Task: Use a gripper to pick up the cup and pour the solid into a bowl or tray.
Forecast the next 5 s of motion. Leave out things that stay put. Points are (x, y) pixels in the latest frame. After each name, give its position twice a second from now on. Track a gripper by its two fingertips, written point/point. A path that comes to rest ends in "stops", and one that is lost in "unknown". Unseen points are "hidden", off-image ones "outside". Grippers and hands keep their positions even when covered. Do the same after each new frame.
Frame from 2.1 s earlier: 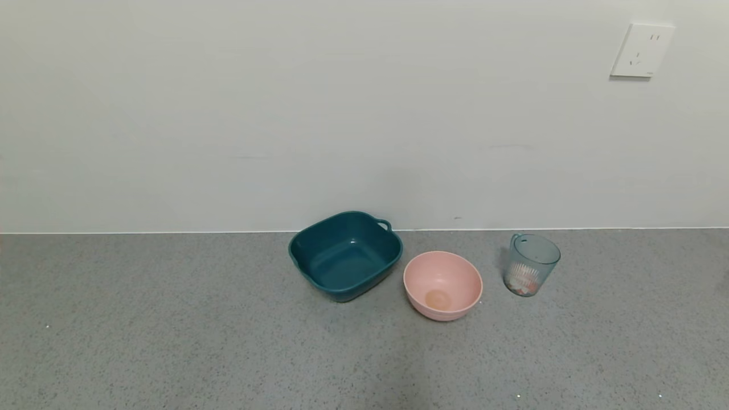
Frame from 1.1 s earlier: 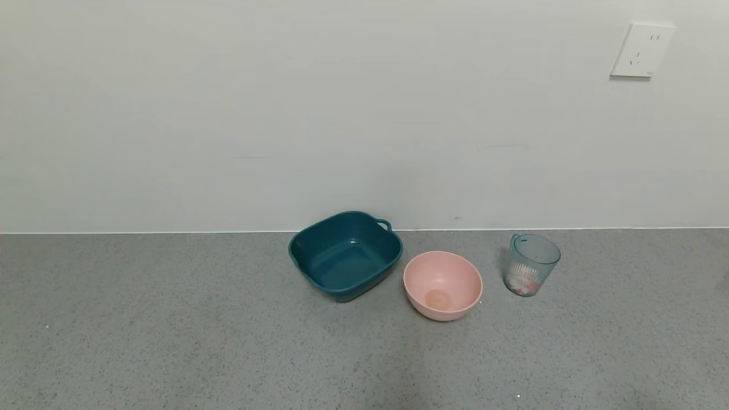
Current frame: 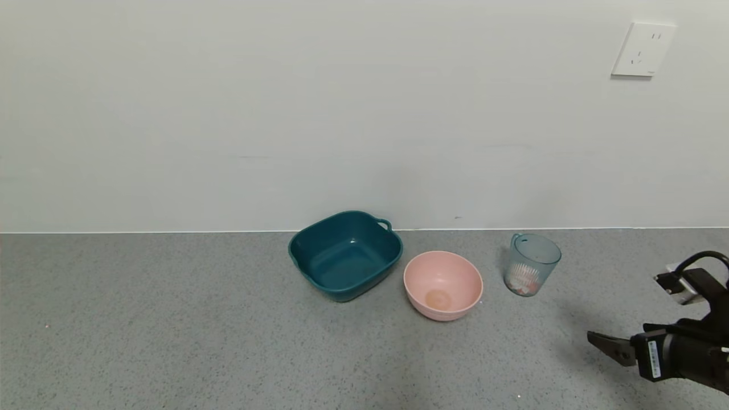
robot's right gripper: (593, 335)/(647, 327) (560, 318)/(608, 311) (544, 295)/(589, 290) (524, 277)/(567, 274) (519, 274)/(560, 272) (514, 275)/(554, 273) (512, 277)/(552, 274) (510, 272)/(550, 270) (508, 272)/(548, 269) stops

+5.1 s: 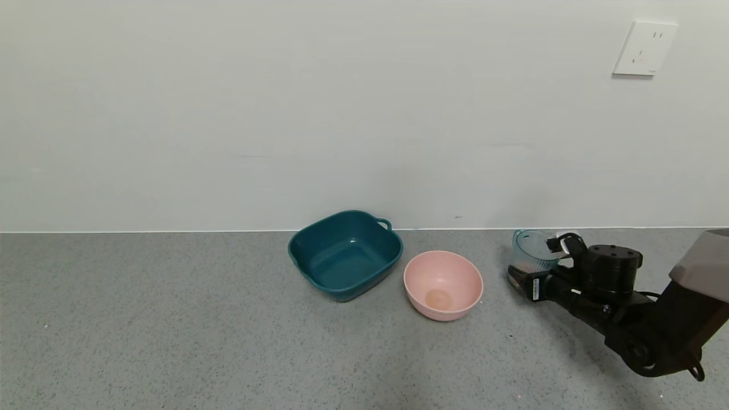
translucent blue cup: (533, 261) (535, 248) (529, 233) (521, 218) (514, 205) (504, 207) (499, 207) (489, 214) (479, 222) stops
red and white solid pieces: (526, 276) (531, 263) (527, 247) (524, 231) (520, 217) (516, 214) (511, 209) (501, 214) (487, 223) (485, 230) (474, 248)
robot's right gripper: (514, 269)/(545, 264) (519, 262)/(550, 252) (520, 238)/(553, 223) (514, 226)/(547, 205) (505, 224)/(535, 197) (504, 228)/(526, 195) (504, 219)/(518, 184) (497, 224)/(502, 190) (490, 230)/(487, 197) (492, 235)/(483, 204) (492, 233)/(477, 206)

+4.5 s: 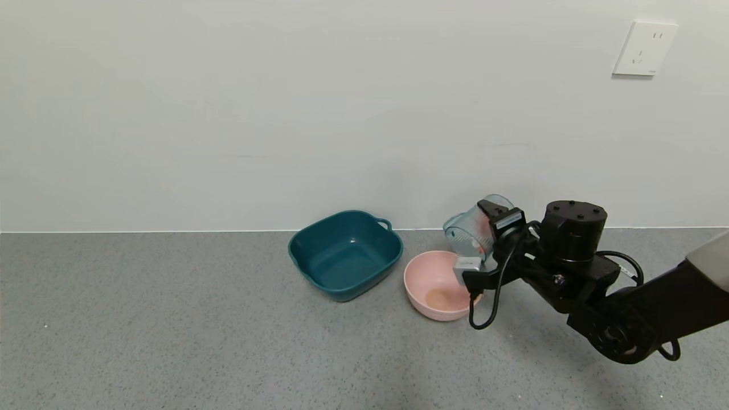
translucent blue cup: (480, 227) (479, 227) (476, 226) (473, 224) (471, 222) (470, 221) (486, 227) (497, 232) (509, 235) (518, 233) (526, 231)
red and white solid pieces: (485, 229) (475, 247) (460, 272) (448, 292) (444, 297) stops
robot's right gripper: (492, 235)/(483, 204) (492, 233)/(477, 206) (490, 229)/(470, 206) (488, 221)/(465, 203) (484, 221)/(460, 204) (484, 223)/(464, 201) (498, 234)/(489, 202) (506, 246)/(513, 209) (510, 253)/(533, 218) (507, 256)/(542, 230) (513, 250)/(553, 231)

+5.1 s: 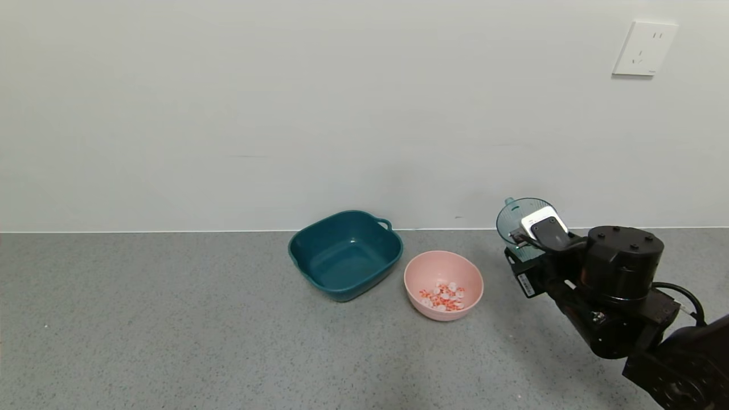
translucent blue cup: (527, 231) (535, 228) (541, 226) (539, 232) (529, 244) (524, 259) (522, 266) (524, 268) (526, 270) stops
robot's right gripper: (513, 250)/(554, 231) (516, 244)/(558, 229) (523, 241)/(565, 229) (523, 248)/(564, 237) (512, 258)/(550, 248) (510, 271)/(546, 262) (510, 277)/(545, 267) (508, 280)/(546, 269) (506, 281)/(549, 269) (506, 284)/(550, 271) (510, 295)/(555, 279)

